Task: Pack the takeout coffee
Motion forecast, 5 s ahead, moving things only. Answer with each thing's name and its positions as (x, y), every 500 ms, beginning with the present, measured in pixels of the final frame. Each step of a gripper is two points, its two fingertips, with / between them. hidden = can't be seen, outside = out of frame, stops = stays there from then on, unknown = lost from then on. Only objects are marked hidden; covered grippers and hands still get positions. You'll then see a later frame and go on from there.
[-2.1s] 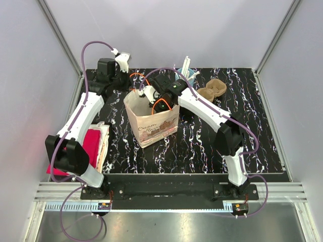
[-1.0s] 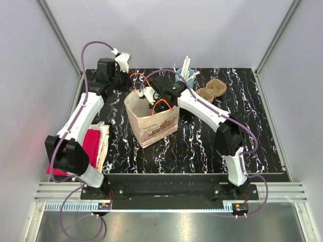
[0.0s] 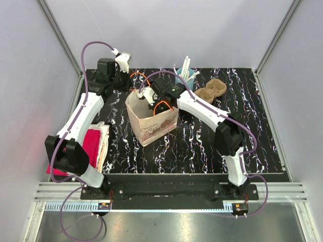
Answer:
black lidded coffee cup: (162, 110) (162, 111) (162, 111) (162, 111) (162, 112) (162, 113) (164, 114) (165, 116) stops
robot's left gripper: (132, 84)/(132, 84) (132, 84)/(132, 84) (132, 84)/(132, 84) (132, 84)/(132, 84) (132, 84)/(132, 84) (132, 84)/(132, 84) (133, 84)/(133, 84) (134, 85)/(134, 85) (139, 85)/(139, 85) (141, 87)/(141, 87) (144, 88)/(144, 88)
robot's right gripper: (161, 118)/(161, 118) (161, 118)/(161, 118) (161, 119)/(161, 119) (161, 119)/(161, 119) (159, 122)/(162, 117) (158, 123)/(164, 112) (157, 121)/(164, 107) (158, 121)/(165, 107) (158, 117)/(165, 103) (163, 108)/(172, 91) (185, 83)/(199, 70)

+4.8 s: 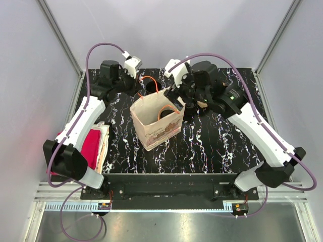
white wrapped straw: hidden hidden hidden (191, 79) (191, 79) (191, 78) (192, 75) (193, 71) (206, 64) (193, 73) (180, 85)
robot's left gripper: (142, 87)/(142, 87) (146, 88)/(146, 88) (151, 82)/(151, 82) (153, 81)/(153, 81) (155, 78)/(157, 80) (149, 74)/(159, 82) (142, 68)/(156, 78) (133, 65)/(147, 75) (114, 65)/(131, 74) (97, 82)/(115, 89) (88, 96)/(106, 99)
robot's right gripper: (170, 98)/(181, 82) (197, 72)/(212, 63) (204, 70)/(212, 68) (198, 69)/(204, 67) (197, 70)/(201, 69) (197, 72)/(199, 71) (197, 73)/(198, 73) (201, 66)/(202, 66) (213, 60)/(213, 60) (207, 63)/(207, 63) (190, 84)/(190, 83)

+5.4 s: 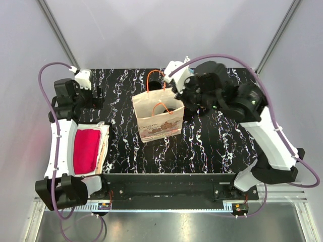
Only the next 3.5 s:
robot's left gripper: (86, 96)/(104, 99) (86, 97)/(104, 100) (87, 98)/(104, 100) (87, 98)/(104, 100) (89, 98)/(106, 100) (89, 94)/(107, 97) (82, 75)/(102, 81) (74, 72)/(97, 78)
robot's right gripper: (178, 95)/(178, 95) (158, 96)/(158, 96) (149, 100)/(149, 100) (142, 114)/(144, 105) (139, 120)/(143, 99) (175, 81)/(190, 60) (216, 73)/(237, 61) (237, 66)/(262, 60)

